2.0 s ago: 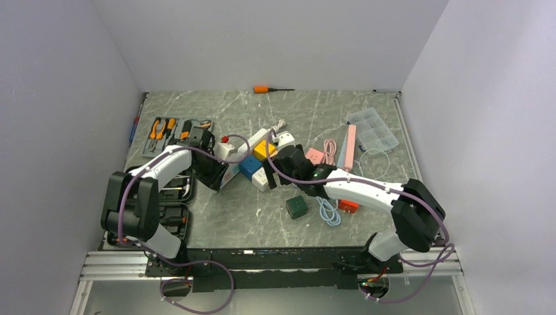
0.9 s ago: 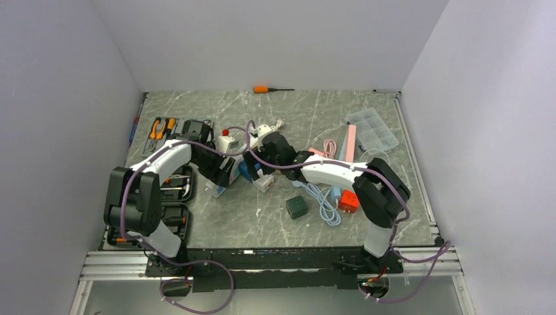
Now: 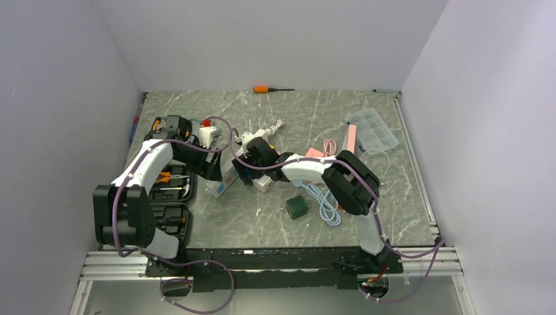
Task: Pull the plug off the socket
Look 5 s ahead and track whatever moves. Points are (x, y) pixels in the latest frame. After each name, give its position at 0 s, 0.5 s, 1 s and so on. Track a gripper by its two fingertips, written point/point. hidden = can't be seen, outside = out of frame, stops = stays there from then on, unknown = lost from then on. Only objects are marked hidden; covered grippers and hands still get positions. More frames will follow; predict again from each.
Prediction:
white power strip: (238, 164) (239, 164) (241, 164) (242, 164) (238, 158) (231, 154) stops
blue cube plug: (248, 171) hidden hidden hidden hidden (255, 198) hidden hidden (248, 205) stops
white cube plug: (263, 182) (263, 182) (264, 183) (265, 184) (264, 183) (269, 202) (266, 216) stops
robot's left gripper: (208, 171)/(222, 179) (211, 169)/(225, 178) (217, 169)/(230, 180) (222, 172)/(231, 179) (220, 167)/(225, 171) (217, 164)/(222, 168) stops
robot's right gripper: (241, 177)/(257, 166) (243, 175)/(254, 166) (243, 178)/(255, 169) (242, 177)/(254, 169) (242, 175)/(254, 167) (248, 194)/(259, 184) (241, 212)/(253, 198) (247, 185)/(263, 168) (259, 162)/(275, 149) (246, 152)/(262, 140) (248, 158)/(258, 150)

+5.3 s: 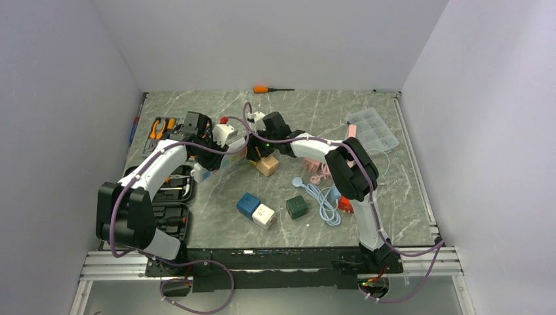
white power strip: (228, 154) (226, 148) (230, 142) (244, 141) (254, 141) (264, 141) stops
white cube plug: (264, 217) (264, 217) (264, 217) (264, 217) (264, 217) (264, 217) (264, 217) (264, 217) (264, 217) (263, 217) (249, 219)
yellow cube plug: (255, 154) (270, 164) (271, 171) stops
tan cube plug: (268, 165) (281, 176) (280, 183) (273, 185) (275, 185) stops
light blue coiled cable: (326, 204) (326, 204) (328, 206) (328, 206) (330, 206) (331, 206) (332, 207) (333, 207) (336, 207) stops
robot's left gripper: (213, 162)/(219, 167) (219, 159)/(224, 164) (209, 150)/(215, 155) (229, 149)/(234, 154) (244, 144)/(248, 150) (242, 151)/(249, 162) (218, 128)/(233, 143) (191, 139)/(211, 157) (183, 162)/(203, 180) (175, 160)/(197, 177) (166, 144)/(191, 157)
robot's right gripper: (248, 158)/(258, 151) (261, 162)/(273, 155) (265, 176)/(277, 169) (253, 176)/(265, 169) (265, 179)/(285, 171) (278, 204)/(296, 196) (285, 204)/(291, 202) (296, 206)/(300, 204) (291, 200)/(298, 198) (279, 206)/(281, 205) (261, 217)/(262, 216)

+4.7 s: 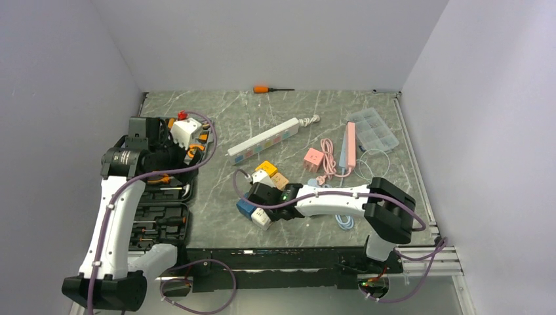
blue cube plug: (248, 206) (245, 206) hidden hidden (243, 217) (243, 218) (243, 218) (243, 218) hidden (245, 204) (244, 197)
white cube plug: (261, 218) (243, 221) (227, 222) (225, 219) (224, 218) (224, 218) (224, 217) (224, 216) (226, 213) (229, 198) (229, 190)
robot's left gripper: (175, 157)/(197, 173) (162, 138)/(188, 151) (160, 129)/(186, 141) (160, 144)/(185, 157) (163, 152)/(187, 165) (163, 153)/(187, 168) (167, 154)/(190, 169) (168, 152)/(191, 167) (181, 157)/(198, 180) (206, 178)/(209, 211) (215, 187)/(213, 210)
robot's right gripper: (275, 210)/(276, 209) (256, 223)/(257, 222) (228, 220)/(232, 213) (230, 185)/(235, 180) (246, 202)/(250, 198) (241, 198)/(258, 179) (239, 227)/(245, 203) (240, 234)/(243, 210) (242, 227)/(246, 211) (244, 213)/(249, 195) (248, 205)/(254, 188)

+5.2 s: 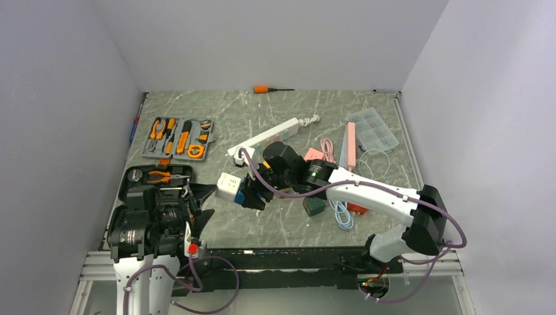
blue cube plug: (244, 193) (234, 197) (229, 201) (233, 202) (237, 202) (252, 207) (278, 216) (295, 211) (298, 205) stops
white cube plug: (228, 186) (220, 190) (215, 196) (218, 196) (222, 197) (220, 193) (212, 185) (221, 199) (244, 216) (250, 217) (250, 212)
robot's left gripper: (216, 186)/(215, 209) (218, 182)/(217, 204) (220, 184)/(219, 198) (222, 186)/(220, 200) (225, 187)/(223, 199) (229, 184)/(227, 196) (214, 174)/(209, 187) (225, 192)/(219, 205) (250, 212)/(240, 221) (257, 212)/(245, 221) (250, 207)/(233, 219)
robot's right gripper: (243, 204)/(248, 188) (234, 206)/(240, 192) (229, 211)/(235, 197) (229, 212)/(236, 198) (234, 213)/(241, 200) (244, 213)/(252, 199) (279, 231)/(289, 219) (288, 213)/(301, 204) (287, 204)/(308, 196) (283, 189)/(307, 182) (286, 183)/(309, 176)

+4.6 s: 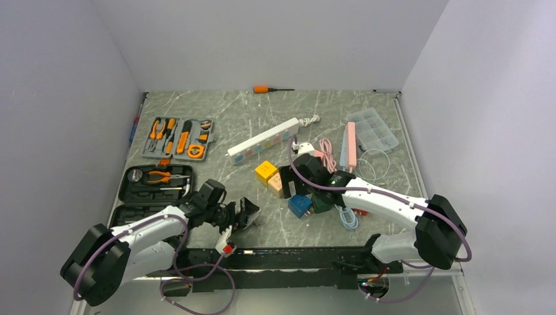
yellow cube plug: (267, 172) (267, 172) (267, 172) hidden hidden hidden (266, 177) (268, 183) (270, 188) stops
tan cube plug: (278, 184) (278, 184) (278, 184) (265, 184) (252, 185) stops
robot's left gripper: (258, 210)/(244, 221) (248, 205)/(231, 217) (226, 143)/(229, 172) (213, 158)/(226, 181) (211, 161)/(225, 183) (206, 168)/(221, 189) stops
robot's right gripper: (284, 188)/(308, 181) (285, 181)/(308, 174) (288, 176)/(297, 173) (276, 187)/(283, 184) (251, 186)/(259, 181) (252, 158)/(261, 153) (260, 164)/(268, 160) (273, 174)/(282, 170) (266, 177)/(286, 164) (267, 196)/(281, 178) (264, 200)/(275, 180)

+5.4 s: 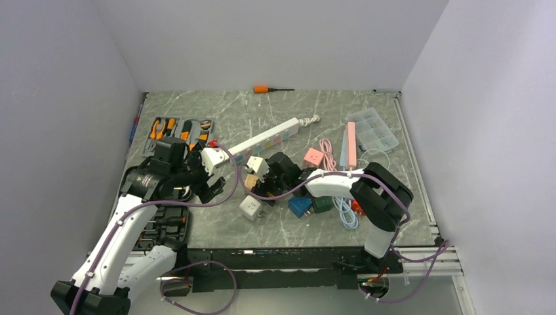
yellow cube plug: (268, 190) (269, 190) (260, 186) (247, 179) (242, 182) (239, 184) (243, 187) (249, 186) (262, 196) (275, 206) (279, 188)
tan cube plug: (254, 184) (254, 184) (245, 180) (232, 173) (227, 176) (224, 179) (229, 180) (235, 178) hidden hidden hidden
robot's left gripper: (210, 167)/(223, 190) (208, 167)/(219, 193) (213, 163)/(214, 191) (224, 167)/(219, 188) (231, 165)/(225, 184) (233, 170)/(228, 183) (238, 171)/(232, 184) (244, 171)/(238, 182) (250, 167)/(243, 176) (217, 168)/(207, 179) (211, 158)/(206, 174)
robot's right gripper: (261, 199)/(269, 180) (264, 200)/(271, 187) (255, 184)/(262, 172) (243, 190)/(249, 179) (234, 196)/(239, 184) (235, 197)/(240, 185) (241, 200)/(247, 187) (247, 200)/(255, 187) (255, 197)/(264, 185) (275, 223)/(283, 211) (275, 196)/(288, 187)

